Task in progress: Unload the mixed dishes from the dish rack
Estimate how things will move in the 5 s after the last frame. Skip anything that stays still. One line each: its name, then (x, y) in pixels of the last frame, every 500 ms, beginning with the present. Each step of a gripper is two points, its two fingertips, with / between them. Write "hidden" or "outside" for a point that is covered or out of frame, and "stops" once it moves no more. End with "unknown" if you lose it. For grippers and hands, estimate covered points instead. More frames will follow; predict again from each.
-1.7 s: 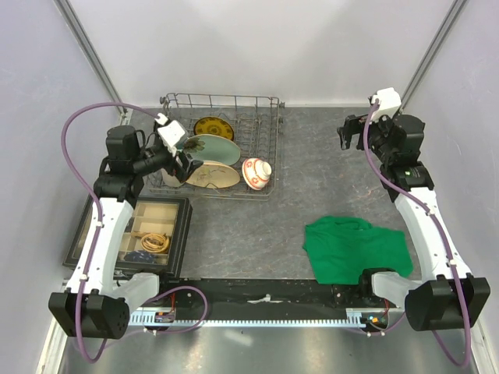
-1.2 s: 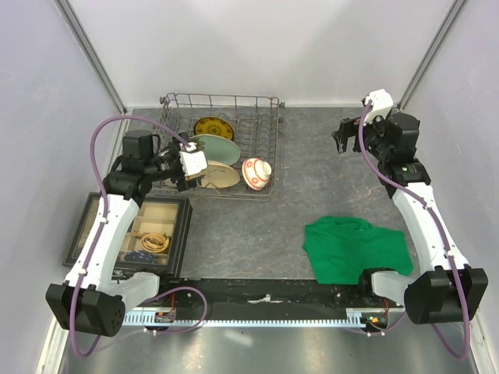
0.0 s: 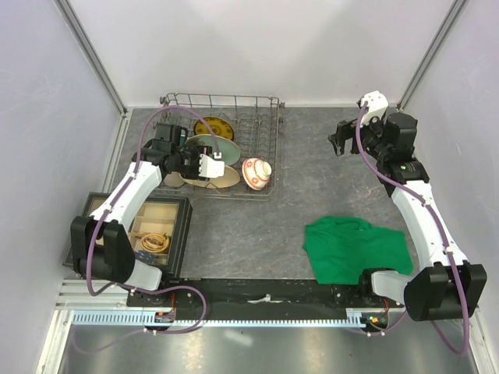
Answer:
cream plate with bird pattern: (209, 175) (209, 175) (207, 175) (208, 174) (209, 172) (209, 171) (220, 166) (231, 165) (238, 173) (241, 179) (246, 183)
robot's left gripper: (206, 156)/(205, 171) (207, 158)/(206, 168) (205, 162)/(205, 166) (207, 162)/(206, 166) (207, 160)/(207, 164) (206, 158)/(206, 162) (211, 152)/(212, 156) (222, 152)/(223, 156) (227, 161)/(228, 165) (232, 166)/(232, 170) (233, 164)/(234, 168)
robot's right gripper: (330, 136)/(355, 126) (329, 137)/(354, 127) (329, 137)/(353, 127) (328, 137)/(353, 128) (328, 138)/(352, 128) (327, 138)/(352, 128) (307, 147)/(326, 133) (270, 177)/(279, 155) (261, 175)/(268, 153) (256, 175)/(258, 168) (257, 174)/(258, 169)

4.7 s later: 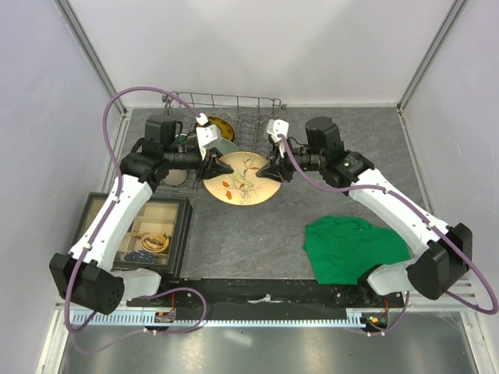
cream plate with bird pattern: (242, 178) (249, 187) (266, 172) (297, 139) (317, 134) (336, 132) (341, 132) stops
robot's left gripper: (232, 165)/(233, 169) (232, 151)/(235, 166) (225, 141)/(232, 164) (222, 148)/(230, 171) (223, 155)/(230, 177) (224, 158)/(231, 178) (224, 159)/(231, 180) (224, 160)/(231, 181) (225, 162)/(231, 183) stops
robot's right gripper: (256, 174)/(258, 169) (262, 181)/(263, 177) (279, 166)/(282, 163) (311, 141)/(314, 140) (348, 129)/(350, 130) (350, 136)/(352, 138) (350, 137)/(351, 139) (348, 140)/(350, 142) (347, 140)/(350, 142) (345, 143)/(350, 147) (346, 141)/(355, 146)

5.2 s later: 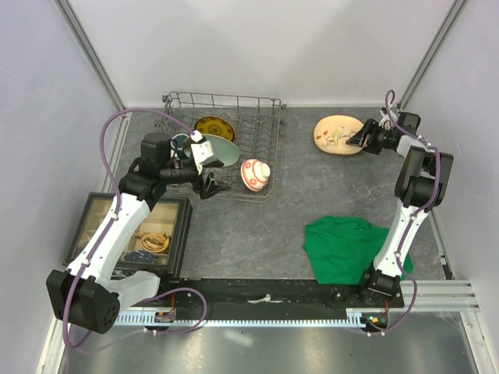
robot's left gripper: (224, 165)/(230, 186) (222, 163)/(229, 183) (213, 135)/(220, 157) (214, 129)/(214, 151) (218, 126)/(214, 145) (217, 125)/(212, 143) (216, 132)/(210, 148) (216, 134)/(211, 146) (213, 141)/(211, 145) (213, 142)/(212, 145) (217, 142)/(216, 145)
robot's right gripper: (347, 143)/(357, 147) (351, 147)/(363, 150) (361, 143)/(377, 142) (357, 150)/(373, 147) (355, 154)/(370, 151) (353, 160)/(368, 156) (352, 163)/(367, 160) (353, 166)/(367, 162) (352, 168)/(366, 164) stops

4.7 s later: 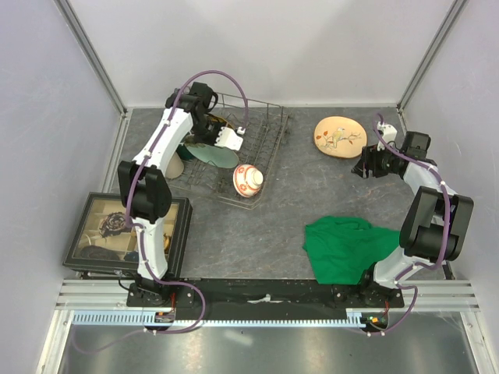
mint green flower plate: (211, 154) (214, 154) (214, 153) (210, 152) (219, 144) (237, 152) (249, 161) (255, 169) (257, 174) (274, 166) (313, 133)
robot's left gripper: (215, 142)/(214, 145) (217, 142)/(216, 145) (216, 140)/(215, 144) (212, 138)/(211, 142) (213, 127)/(213, 131) (233, 140)/(234, 144) (243, 145)/(244, 149) (249, 160)/(249, 164) (249, 159)/(249, 164) (238, 132)/(240, 156) (224, 141)/(229, 163)
robot's right gripper: (352, 170)/(366, 166) (352, 170)/(366, 167) (351, 170)/(365, 166) (352, 169)/(366, 165) (350, 160)/(368, 153) (304, 153)/(319, 134) (274, 171)/(283, 149) (266, 169)/(271, 158) (266, 167)/(267, 164) (284, 163)/(285, 161) (324, 133)/(326, 133)

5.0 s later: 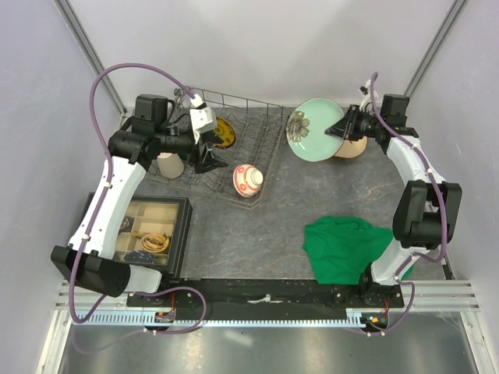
mint green flower plate: (316, 130) (339, 119) (345, 122) (344, 128) (345, 129) (347, 132) (348, 133) (344, 134) stops
robot's left gripper: (224, 142)/(228, 163) (221, 145)/(226, 166) (221, 150)/(225, 170) (221, 157)/(225, 176) (221, 160)/(225, 178) (221, 160)/(225, 179) (221, 160)/(225, 179) (221, 160)/(225, 179) (217, 150)/(223, 168) (214, 127)/(219, 147) (220, 117)/(219, 136)
robot's right gripper: (327, 131)/(328, 131) (347, 123)/(349, 124) (353, 127)/(354, 128) (351, 132)/(353, 134) (353, 131)/(356, 134) (352, 133)/(360, 140) (355, 137)/(366, 142) (356, 139)/(368, 144) (354, 139)/(367, 142) (355, 142)/(371, 143) (355, 153)/(372, 152)

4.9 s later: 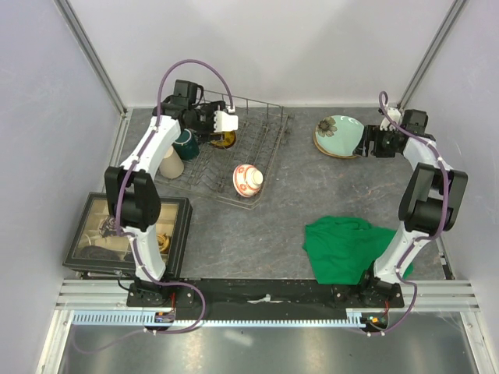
yellow patterned plate: (216, 132) (216, 132) (216, 132) (216, 133) (217, 135) (218, 136) (219, 137) (221, 130) (226, 125) (237, 135) (248, 148)
robot's left gripper: (220, 117)/(219, 136) (223, 103)/(219, 122) (224, 106)/(218, 122) (221, 115)/(216, 128) (222, 121)/(220, 127) (222, 132)/(220, 135) (223, 133)/(222, 135) (225, 126)/(224, 128) (229, 107)/(229, 109) (238, 131)/(238, 133) (251, 139)/(251, 141)
robot's right gripper: (354, 152)/(371, 153) (351, 164)/(367, 162) (349, 167)/(365, 165) (348, 169)/(364, 167) (348, 171)/(364, 170) (349, 171)/(365, 170) (349, 171)/(365, 170) (349, 170)/(365, 169) (343, 161)/(359, 156) (291, 157)/(304, 140) (268, 167)/(278, 148)

